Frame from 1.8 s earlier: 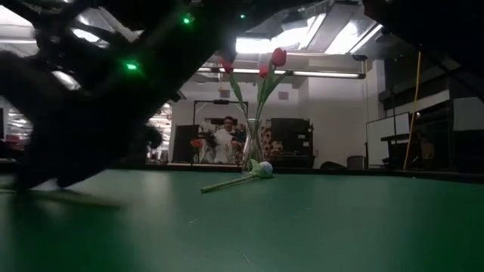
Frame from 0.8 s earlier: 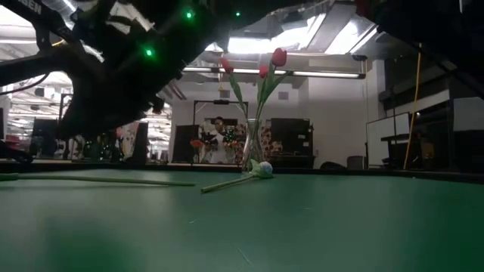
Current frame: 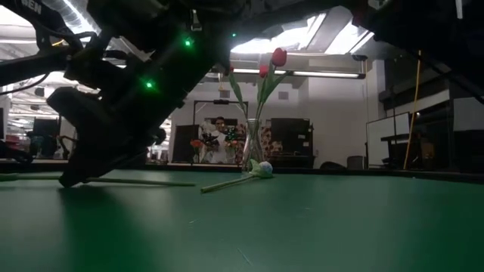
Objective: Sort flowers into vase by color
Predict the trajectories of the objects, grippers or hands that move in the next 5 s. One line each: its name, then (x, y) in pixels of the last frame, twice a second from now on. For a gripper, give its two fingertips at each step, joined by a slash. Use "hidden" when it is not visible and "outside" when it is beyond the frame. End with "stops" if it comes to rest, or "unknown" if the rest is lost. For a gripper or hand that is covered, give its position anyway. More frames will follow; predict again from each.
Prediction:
flower with long green stem: (60, 179) (55, 177) (69, 121) hidden hidden hidden hidden hidden hidden hidden hidden
right gripper: (65, 186)/(85, 181) (66, 184)/(77, 182) (94, 130)/(100, 130) (123, 58)/(129, 59) outside outside outside outside outside outside outside

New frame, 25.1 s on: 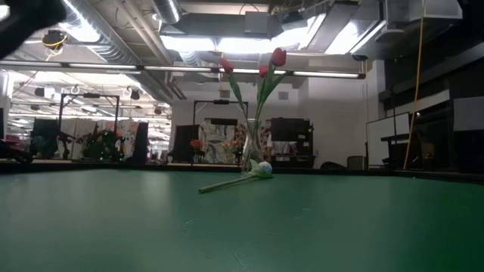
right gripper: outside outside (240, 59)/(257, 64) (235, 138)/(258, 144) (234, 163)/(253, 173) (247, 181)/(252, 179) (232, 173)/(237, 173) outside outside outside outside

